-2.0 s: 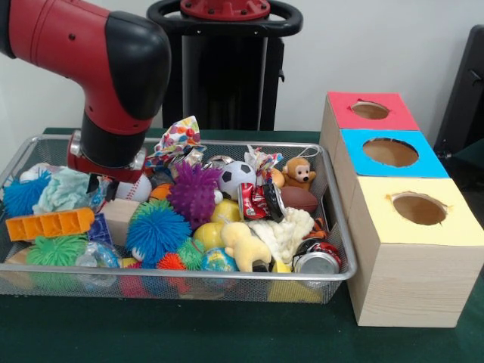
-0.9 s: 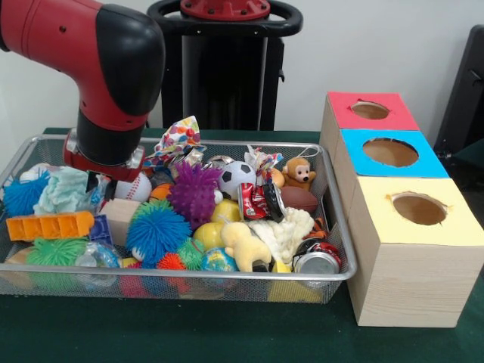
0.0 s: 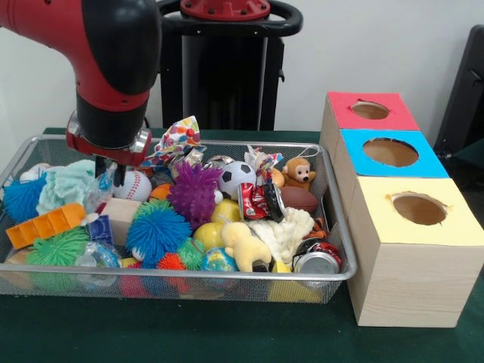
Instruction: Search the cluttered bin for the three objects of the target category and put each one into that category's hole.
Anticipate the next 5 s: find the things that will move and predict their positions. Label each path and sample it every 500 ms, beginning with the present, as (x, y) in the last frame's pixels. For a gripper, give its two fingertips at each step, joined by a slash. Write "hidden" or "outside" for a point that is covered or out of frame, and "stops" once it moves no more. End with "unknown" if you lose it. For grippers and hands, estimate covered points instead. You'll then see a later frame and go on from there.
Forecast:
crushed clear plastic bottle: (98, 194) (121, 172) (151, 159) (172, 145) (201, 133) (248, 130) (293, 135) (330, 140) (364, 135) (382, 125) (389, 117)
mint green cloth: (68, 188) (76, 188) (88, 196) stops
gripper: (113, 176)/(107, 175) (141, 159)/(134, 158) (167, 143)/(160, 142) (185, 129)/(178, 128) (223, 119)/(216, 117) (277, 122)/(270, 119) (314, 128)/(307, 125) (344, 134)/(338, 131) (383, 124)/(377, 121) (395, 119)/(388, 116) (396, 109)/(390, 106)

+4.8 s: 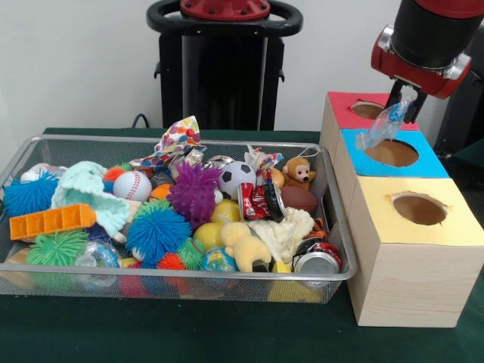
crushed clear plastic bottle: (386, 120) (392, 112) (400, 112) (402, 132) (401, 140) stops
gripper: (394, 117)/(388, 114) (399, 106)/(393, 103) (407, 105)/(401, 102) (409, 121)/(403, 119) (407, 135)/(401, 132) (407, 138)/(401, 135) (408, 139)/(402, 137) (408, 139)/(403, 137) (408, 139)/(402, 136) (405, 137)/(399, 134) (404, 137)/(399, 134)

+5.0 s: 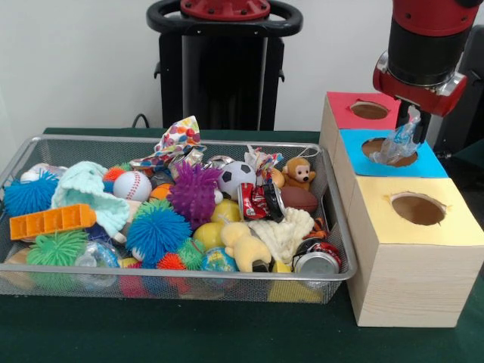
gripper: (404, 137)/(399, 134) (404, 136)/(398, 133) (402, 134)/(397, 131) (400, 132)/(395, 129) (401, 132)/(395, 130) (401, 132)/(395, 130) (404, 134)/(390, 128) (407, 139)/(381, 127) (406, 139)/(380, 127) (362, 144)/(338, 131) (259, 154)/(240, 139)

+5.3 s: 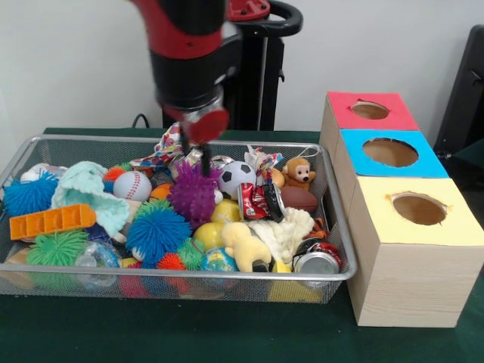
mint green cloth: (89, 197) (89, 197) (88, 197) (80, 201) (75, 203) (80, 204) (87, 204) stops
blue spiky rubber ball: (158, 235) (158, 235) (156, 237) (150, 240) (146, 241) (141, 238) stops
gripper: (207, 166)/(190, 149) (160, 192)/(145, 176) (149, 224)/(133, 208) (131, 234)/(112, 220) (121, 233)/(100, 219) (115, 242)/(93, 228) (122, 242)/(99, 229) (122, 242)/(99, 229) (119, 242)/(96, 228) (100, 246)/(77, 232) (90, 252)/(67, 237)

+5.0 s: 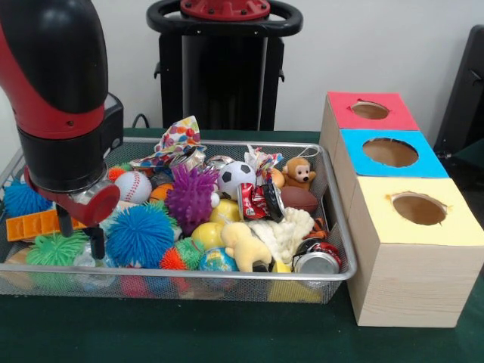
gripper: (90, 252)/(67, 237) (94, 257)/(70, 242) (96, 265)/(73, 251) (96, 266)/(72, 254) (97, 266)/(72, 257) (98, 267)/(72, 259) (101, 266)/(75, 259) (105, 265)/(80, 258) (126, 261)/(101, 256) (140, 259)/(114, 256) (140, 257)/(112, 254)

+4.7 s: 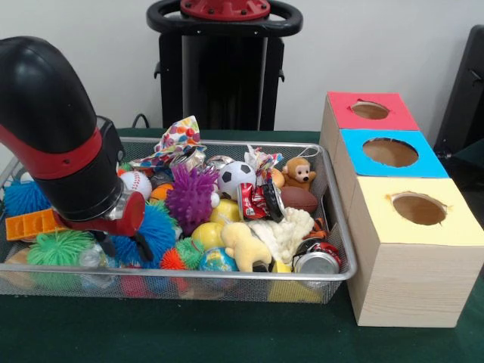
crushed clear plastic bottle: (98, 265) (98, 265) (98, 265) (98, 265) (98, 265) (98, 265) (98, 265) (98, 265) (99, 264) (103, 263) (109, 263)
gripper: (142, 259)/(115, 257) (140, 254)/(110, 251) (152, 248)/(119, 245) (142, 243)/(110, 240) (123, 237)/(91, 233) (109, 247)/(78, 241) (101, 271)/(70, 265) (101, 266)/(71, 261) (105, 266)/(75, 260) (109, 264)/(80, 259) (119, 262)/(91, 258)

